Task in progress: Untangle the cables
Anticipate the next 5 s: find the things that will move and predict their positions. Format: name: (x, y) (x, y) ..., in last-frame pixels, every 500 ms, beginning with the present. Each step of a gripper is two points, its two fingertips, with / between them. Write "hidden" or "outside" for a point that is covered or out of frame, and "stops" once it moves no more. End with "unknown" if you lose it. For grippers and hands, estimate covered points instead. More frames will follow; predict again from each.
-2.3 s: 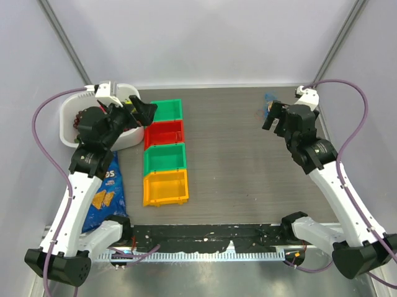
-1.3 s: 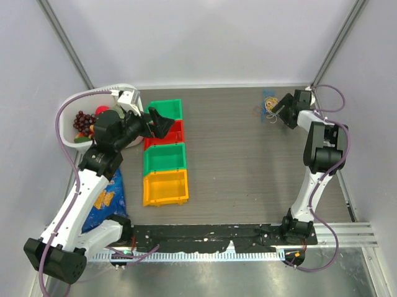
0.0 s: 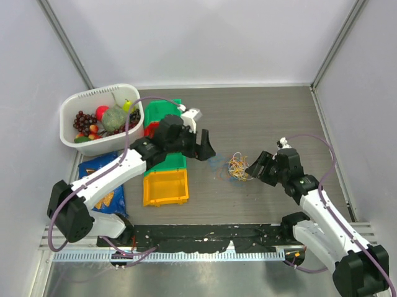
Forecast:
blue cable: (218, 165) (218, 165) (218, 165) (218, 165) (205, 159) (190, 151) (180, 144) (186, 132) (183, 139) (188, 145) (201, 144)
blue cable: (228, 173) (228, 173) (228, 173) (228, 173) (232, 168) (236, 161) (241, 157) stops
blue cable: (233, 177) (233, 177) (233, 177) (233, 177) (236, 172) (240, 166) (244, 162) (246, 165) stops
orange cable: (225, 174) (225, 174) (225, 174) (225, 174) (231, 172) (238, 170) (245, 168) stops
yellow cable: (239, 168) (239, 168) (239, 168) (239, 168) (245, 168) (252, 168) (258, 168) stops
white cable: (239, 166) (239, 166) (239, 166) (239, 166) (246, 166) (254, 165) (260, 165) stops
robot's left gripper: (199, 148)/(214, 152) (207, 152)/(217, 154) (209, 163)/(217, 165) (211, 167)/(214, 168) (221, 155)/(221, 155) (220, 122)/(220, 122) (159, 100)/(160, 100) (168, 101)/(169, 102) (181, 105)/(181, 105) (185, 109)/(185, 109) (181, 108)/(181, 108)
robot's right gripper: (246, 171)/(258, 176) (243, 168)/(252, 171) (239, 170)/(249, 173) (238, 169)/(248, 172) (231, 165)/(244, 166) (240, 164)/(246, 166) (257, 161)/(265, 164) (259, 140)/(274, 144) (210, 141)/(220, 135) (189, 149)/(192, 143) (191, 151)/(191, 151)

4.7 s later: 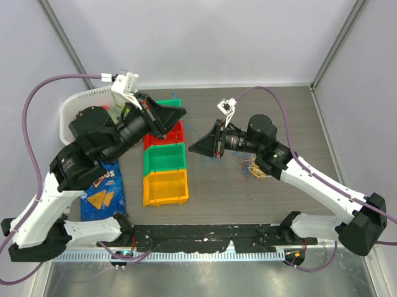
blue cable: (197, 139) (204, 148) (218, 152) (221, 152) (220, 155) (218, 158) (214, 156) (213, 153) (194, 145) (164, 152) (157, 174)
robot's left gripper: (185, 109)/(185, 109) (184, 115)/(184, 115) (212, 147)/(212, 147) (182, 149)/(198, 150) (163, 144)/(183, 146) (200, 147)/(215, 163) (220, 157)/(229, 171) (220, 153)/(220, 153) (205, 148)/(206, 149) (172, 148)/(172, 148) (167, 174)/(167, 174)
robot's right gripper: (189, 148)/(190, 147) (199, 150)/(199, 149) (213, 142)/(213, 142) (219, 141)/(219, 141) (214, 144)/(214, 144) (207, 147)/(207, 147) (206, 144)/(207, 144) (206, 142)/(206, 142) (208, 145)/(220, 136) (225, 139)/(243, 132) (220, 140)/(238, 134)

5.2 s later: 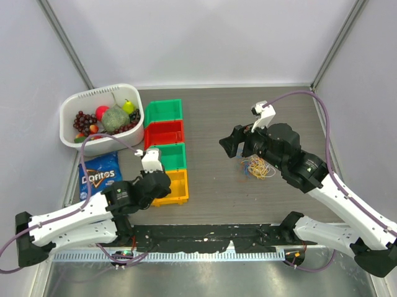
blue cable: (160, 184) (169, 187) stops
blue cable: (243, 158) (243, 158) (243, 158) (243, 158) (243, 158) (242, 158) (235, 160) (225, 162) stops
blue cable: (246, 165) (246, 165) (246, 165) (246, 165) (246, 165) (245, 165) (238, 167) (230, 168) (230, 167) stops
orange cable: (246, 171) (246, 171) (246, 171) (246, 171) (246, 171) (246, 171) (240, 171) (232, 168) (231, 163) (229, 158) (232, 156)
yellow cable: (259, 167) (259, 167) (259, 167) (259, 167) (259, 167) (257, 168) (249, 166) (240, 160) (238, 158) (237, 155) (241, 154)
white cable: (262, 166) (262, 166) (262, 166) (262, 166) (262, 166) (259, 165) (250, 161) (240, 156) (239, 154) (238, 152) (242, 150)
robot's left gripper: (168, 179)/(168, 179) (172, 184)/(173, 184) (174, 192)/(174, 192) (172, 192)/(177, 185) (164, 188)/(180, 175) (188, 169)/(204, 169) (218, 182)/(231, 182) (207, 164)/(220, 166) (206, 164)/(217, 165) (215, 168)/(223, 168) (217, 170)/(217, 170)
robot's right gripper: (221, 141)/(238, 134) (221, 143)/(238, 137) (220, 145)/(238, 139) (219, 148)/(236, 143) (219, 147)/(236, 143) (255, 161)/(272, 167) (249, 175)/(250, 175) (241, 168)/(242, 168) (239, 164)/(239, 164) stops

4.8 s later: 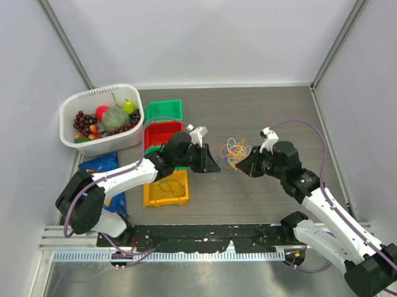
blue cable: (224, 163) (224, 160) (205, 164) (177, 174) (172, 176) (197, 167) (217, 160) (216, 160) (216, 158) (207, 130) (145, 130)
blue cable: (230, 166) (233, 161) (210, 179) (166, 210) (155, 220) (188, 204) (214, 191) (214, 191) (215, 189) (235, 164) (195, 184)
orange cable: (228, 156) (237, 156) (219, 175) (173, 201) (161, 214) (185, 204) (204, 196) (205, 195) (207, 194) (242, 167) (239, 170)
yellow cable: (236, 154) (251, 154) (264, 161) (271, 169) (274, 173) (275, 173) (275, 173) (276, 167) (277, 165) (276, 166) (282, 177)
white cable: (237, 150) (252, 150) (265, 158) (274, 167) (278, 172) (278, 172) (278, 172) (279, 164) (278, 163) (278, 163) (286, 179)
robot's left gripper: (218, 169)/(220, 169) (212, 170)/(212, 170) (191, 137)/(191, 137) (171, 126)/(171, 127) (197, 124)/(197, 125) (215, 115)/(215, 115) (225, 123)/(225, 123) (221, 123)/(221, 123) (219, 123)/(219, 123) (177, 103)/(177, 103) (103, 83)/(103, 84)
robot's right gripper: (237, 165)/(238, 165) (248, 162)/(249, 163) (273, 169)/(273, 169) (279, 173)/(280, 173) (247, 160)/(263, 163) (247, 158)/(261, 161) (234, 169)/(245, 171) (215, 183)/(224, 183) (209, 179)/(213, 179) (251, 164)/(251, 164) (274, 167)/(274, 168)

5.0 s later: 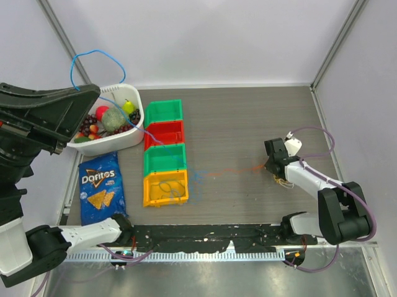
blue cable: (146, 130) (119, 125) (102, 137) (192, 116) (221, 126) (220, 128) (218, 131) (218, 132) (217, 133) (216, 134) (214, 134)
blue cable: (195, 184) (200, 184) (96, 242) (210, 170) (233, 149) (233, 151) stops
orange cable: (239, 170) (261, 172) (263, 166) stops
robot's left gripper: (103, 85)/(103, 85) (51, 71)/(51, 71) (70, 60)/(70, 60) (174, 49)/(174, 50) (216, 97)/(216, 97) (210, 102)/(210, 102) (207, 109)/(208, 109) (208, 111)/(208, 111) (208, 112)/(208, 112) (208, 114)/(208, 114) (201, 112)/(201, 112)
robot's right gripper: (273, 167)/(274, 168) (281, 167)/(281, 167) (273, 155)/(284, 162) (250, 146)/(267, 150) (248, 156)/(263, 160) (241, 156)/(254, 160) (240, 146)/(246, 151) (242, 140)/(248, 144) (237, 137)/(242, 139) (239, 135)/(240, 135) (242, 140)/(248, 142)

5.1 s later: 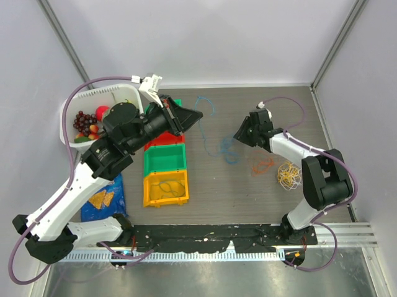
blue cable: (213, 134) (213, 135) (208, 128) (177, 129) (120, 151) (152, 126) (168, 128) (167, 129) (159, 147) (159, 163) (163, 178)
blue cable: (230, 151) (229, 152) (235, 146) (251, 142) (273, 147) (268, 150) (265, 153) (264, 153) (262, 152) stops
robot's left gripper: (201, 113)/(202, 113) (202, 114)/(203, 114) (198, 115)/(198, 116) (125, 99)/(126, 100) (125, 99)/(125, 99) (140, 99)/(141, 100) (156, 97)/(157, 97) (133, 81)/(134, 81) (150, 109)/(150, 109) (164, 141)/(164, 141) (167, 168)/(167, 168)
robot's right gripper: (235, 137)/(241, 141) (225, 142)/(230, 146) (231, 142)/(231, 142) (294, 129)/(294, 129) (294, 130)/(294, 130) (272, 126)/(272, 127) (266, 136)/(266, 136) (263, 141)/(264, 141) (263, 123)/(263, 123) (262, 126)/(263, 127) (260, 124)/(260, 124)

